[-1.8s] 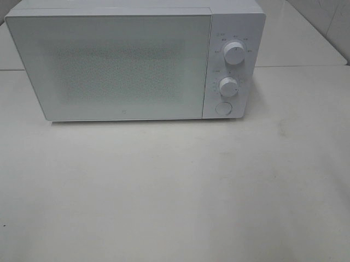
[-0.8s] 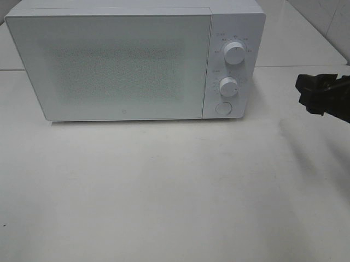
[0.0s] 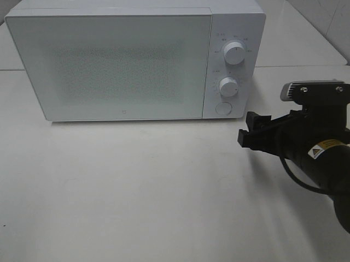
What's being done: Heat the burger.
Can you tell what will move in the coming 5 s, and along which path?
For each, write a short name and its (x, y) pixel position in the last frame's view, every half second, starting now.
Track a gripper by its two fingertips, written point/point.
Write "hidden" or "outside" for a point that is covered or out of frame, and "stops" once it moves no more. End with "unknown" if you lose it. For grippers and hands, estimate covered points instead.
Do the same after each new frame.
white microwave door: (116, 67) (116, 67) (116, 67) (116, 67) (116, 67) (116, 67) (116, 67) (116, 67) (116, 69) (115, 74) (88, 106)
right gripper: (248, 116)/(252, 115) (237, 116)/(241, 116) (246, 106)/(248, 110) (255, 111)/(252, 132) (246, 115)/(245, 129) (237, 119)/(237, 126) (225, 114)/(226, 119) (220, 107)/(222, 112) stops

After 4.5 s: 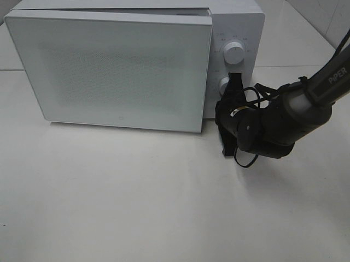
white microwave door: (116, 71) (90, 103) (72, 118) (65, 121) stops
right gripper: (221, 105)/(223, 110) (221, 105)/(223, 110) (221, 105)/(222, 110) (222, 106)/(223, 110) (225, 107)/(226, 112) (225, 129)/(227, 133) (225, 152)/(228, 155) (225, 177)/(229, 180) (229, 178)/(233, 184) (234, 178)/(236, 183) (238, 173)/(240, 192)

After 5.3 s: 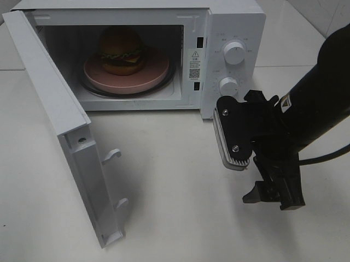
pink plate: (126, 70) (126, 70) (126, 70) (126, 70) (126, 70) (126, 70) (126, 70) (128, 69) (131, 69) (131, 73) (133, 79)
burger: (121, 51) (121, 51) (121, 51) (121, 51) (121, 51) (121, 51) (121, 51) (124, 50) (129, 50) (130, 54) (131, 59)
right gripper: (241, 163)/(243, 201) (220, 135)/(223, 171) (199, 107)/(203, 142) (175, 89)/(180, 120) (148, 85)/(154, 112) (136, 80)/(140, 105) (136, 78)/(138, 97) (141, 83)/(142, 93) (143, 85)/(144, 90) (142, 89)/(143, 94) (145, 96)/(145, 102)

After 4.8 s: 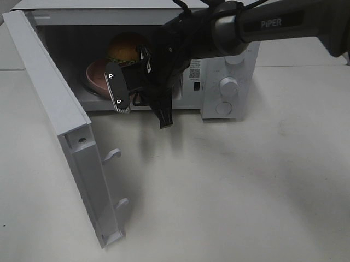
pink plate: (132, 76) (134, 83) (136, 92) (151, 99) (170, 105) (188, 112) (219, 120) (259, 127) (306, 128) (340, 120) hidden
burger: (130, 57) (132, 62) (131, 70) (145, 75) (163, 78) (182, 81) (210, 86) (248, 89) (295, 90) (335, 85) hidden
right gripper: (142, 93)/(142, 98) (149, 101)/(150, 106) (157, 109)/(158, 115) (174, 119)/(175, 125) (193, 130)/(193, 137) (213, 141)/(211, 148) (245, 153)/(248, 163) (287, 165)/(294, 179) (331, 168)/(336, 183) outside outside

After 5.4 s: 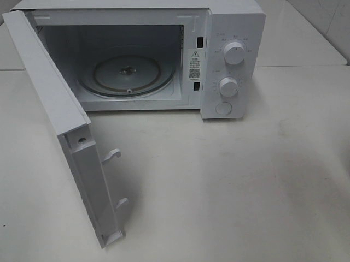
right gripper: outside outside (349, 177)/(349, 188) (349, 175)/(349, 187) (338, 180)/(336, 191) (337, 180)/(332, 193) (338, 175)/(327, 197) (339, 167)/(325, 195) (346, 179)/(341, 210) outside outside

